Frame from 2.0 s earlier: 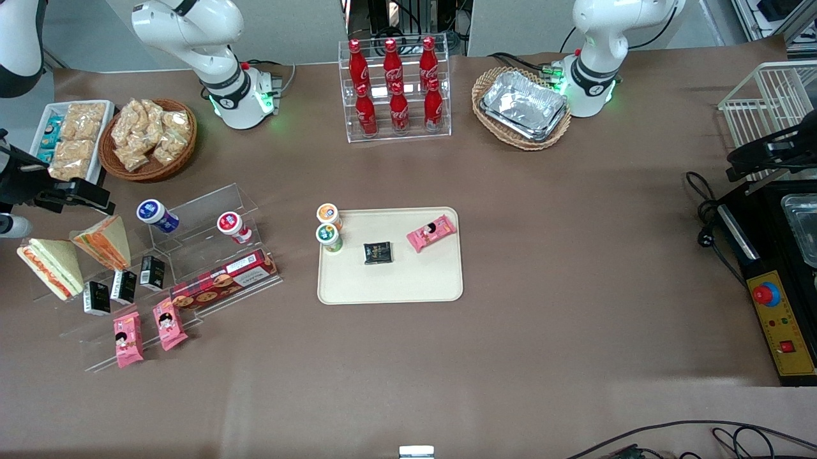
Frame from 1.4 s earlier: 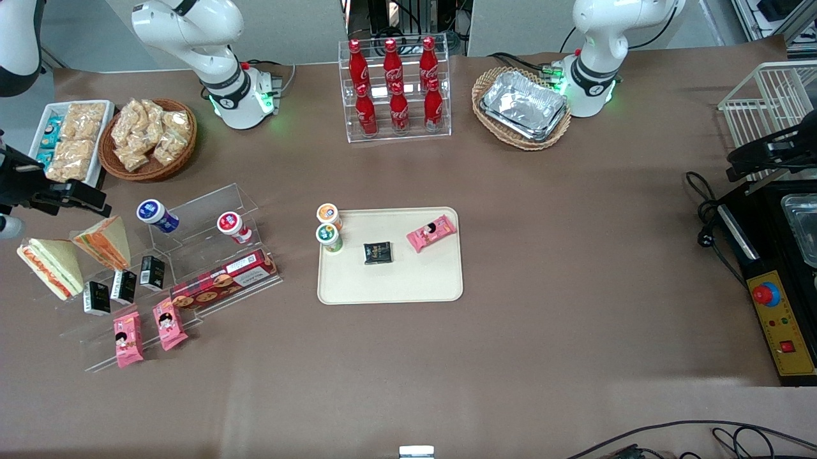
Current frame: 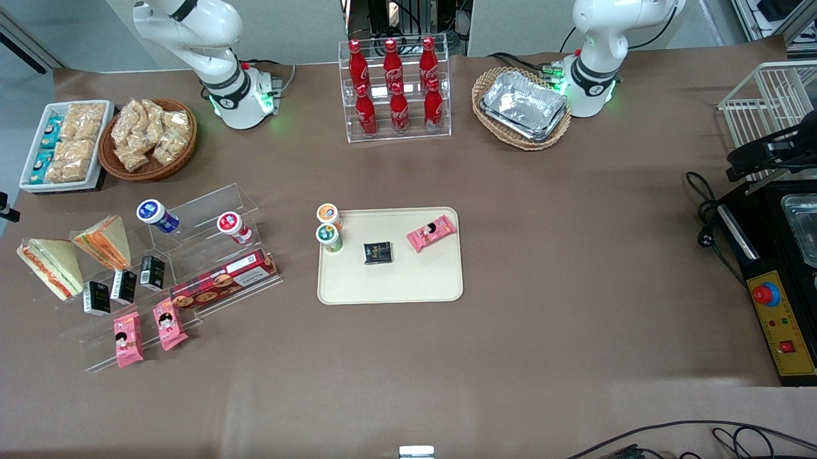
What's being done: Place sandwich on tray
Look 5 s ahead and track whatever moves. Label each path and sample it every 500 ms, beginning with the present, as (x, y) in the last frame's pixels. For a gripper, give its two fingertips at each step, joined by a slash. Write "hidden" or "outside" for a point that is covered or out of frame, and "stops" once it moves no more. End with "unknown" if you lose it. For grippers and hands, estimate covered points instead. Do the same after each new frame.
wrapped triangular sandwich: (52, 266) (52, 266) (52, 266) (52, 266) (52, 266) (42, 266) (23, 253) (4, 235) (50, 238) (130, 237) (214, 247)
gripper: outside/(19, 218) outside/(25, 235) (2, 260)/(43, 243) (17, 262)/(56, 246) (28, 261)/(62, 247) (42, 258)/(56, 252) outside outside (46, 226)/(53, 229) (132, 227)/(137, 233) (214, 236)/(217, 244)

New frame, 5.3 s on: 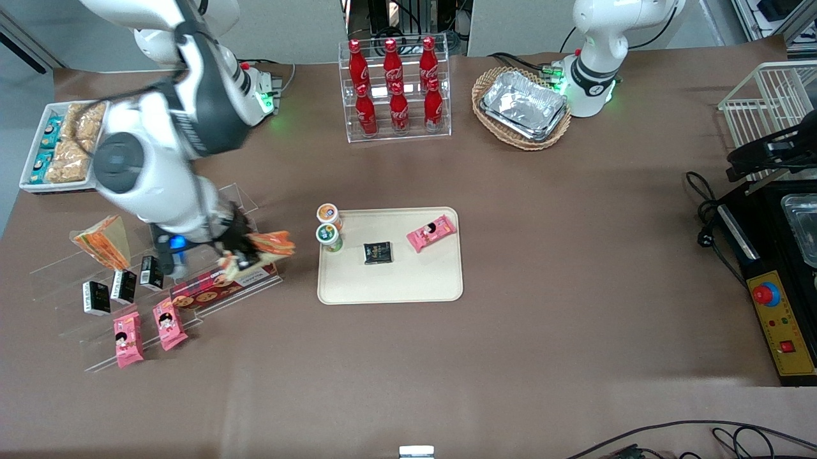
wrapped triangular sandwich: (258, 252) (323, 259) (351, 267) (378, 275) (388, 279) stops
gripper: (259, 246)/(261, 254) (328, 253)/(328, 261) (377, 268)/(377, 274) (395, 272)/(394, 279) (395, 275)/(395, 281) (393, 275)/(392, 289) (395, 265)/(395, 296) (369, 234)/(378, 269) (278, 226)/(303, 257) (191, 228)/(227, 251) (129, 233)/(175, 245)

